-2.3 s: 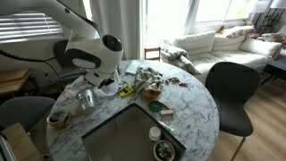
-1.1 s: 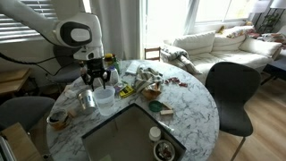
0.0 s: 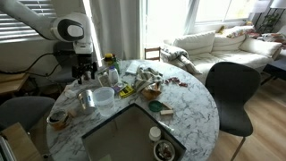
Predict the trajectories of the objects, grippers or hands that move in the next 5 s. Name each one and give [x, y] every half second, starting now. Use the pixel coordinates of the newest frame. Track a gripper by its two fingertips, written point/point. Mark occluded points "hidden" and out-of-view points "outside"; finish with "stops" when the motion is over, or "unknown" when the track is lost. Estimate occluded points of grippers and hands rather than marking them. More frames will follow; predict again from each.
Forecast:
silver tin can: [87, 101] [87, 101] [87, 101] [87, 98] [86, 96] [85, 91] [80, 80] [82, 77] [84, 75] [92, 78] [99, 81]
gripper: [81, 84]/[93, 79] [74, 86]/[85, 83] [75, 89]/[82, 88] [78, 95]/[83, 94] [80, 95]/[81, 95] [79, 89]/[79, 88] [72, 76]/[72, 76] [69, 76]/[69, 76] [73, 71]/[73, 70] [77, 71]/[78, 71] [87, 78]/[88, 78]

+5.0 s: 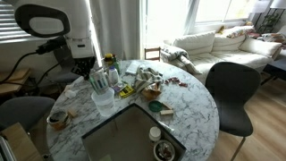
clear plastic tub: [105, 102] [105, 102] [105, 102] [104, 99] [104, 94] [103, 89] [106, 90] [110, 93] [114, 96] [122, 110] [125, 118]
silver tin can: [99, 81] [103, 97] [105, 102] [104, 99] [103, 94] [103, 89] [105, 90] [109, 93] [113, 96] [121, 110] [125, 118]
gripper: [87, 78]/[88, 78] [87, 88]/[92, 83] [84, 98]/[96, 89] [89, 107]/[98, 100] [97, 103]/[99, 102] [93, 90]/[95, 89] [93, 87]/[94, 87] [96, 85]/[97, 84] [101, 88]/[102, 87] [107, 106]/[109, 106] [112, 115]/[113, 114]

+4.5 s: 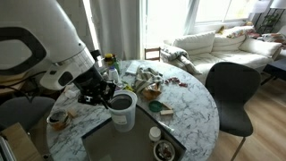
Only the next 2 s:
clear plastic tub: [123, 111] [125, 118] [126, 122] stops
silver tin can: [122, 111] [125, 118] [126, 123] stops
gripper: [108, 107]/[110, 106] [112, 115]/[113, 115] [112, 119]/[117, 116] [105, 107]/[122, 97] [87, 98]/[110, 84]

